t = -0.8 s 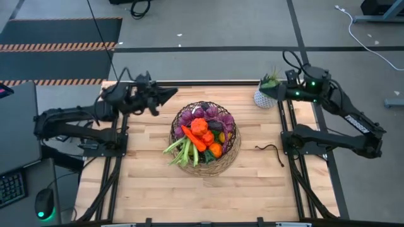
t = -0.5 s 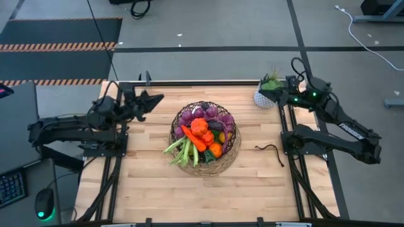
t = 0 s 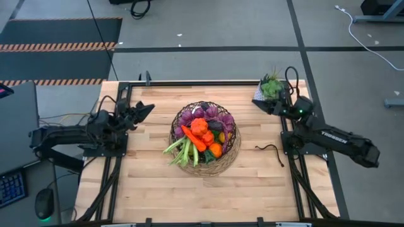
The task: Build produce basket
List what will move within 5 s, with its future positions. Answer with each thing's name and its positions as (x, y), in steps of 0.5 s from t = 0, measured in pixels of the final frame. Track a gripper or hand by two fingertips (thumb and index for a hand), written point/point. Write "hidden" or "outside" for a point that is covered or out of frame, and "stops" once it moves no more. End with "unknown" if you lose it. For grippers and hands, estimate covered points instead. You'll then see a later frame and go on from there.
robot's left gripper: (155, 105)/(155, 105) (153, 107)/(153, 107) (160, 124)/(160, 124) (163, 131)/(163, 132) (164, 129)/(164, 129) (163, 124)/(163, 124) (162, 125)/(163, 126) (162, 126)/(162, 127) (156, 126)/(156, 127) (153, 131)/(152, 133) (153, 132)/(152, 133)
robot's right gripper: (252, 100)/(252, 100) (254, 100)/(254, 100) (251, 107)/(251, 107) (248, 115)/(248, 115) (243, 127)/(243, 127) (242, 130)/(242, 130) (243, 133)/(243, 132) (243, 133)/(243, 132) (246, 128)/(246, 127) (249, 128)/(249, 127) (251, 126)/(251, 126)

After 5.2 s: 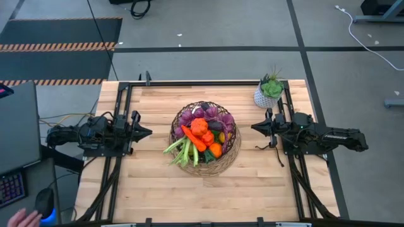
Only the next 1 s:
human hand: (13, 222)/(25, 209) (20, 218)/(31, 204) (27, 214)/(37, 199)

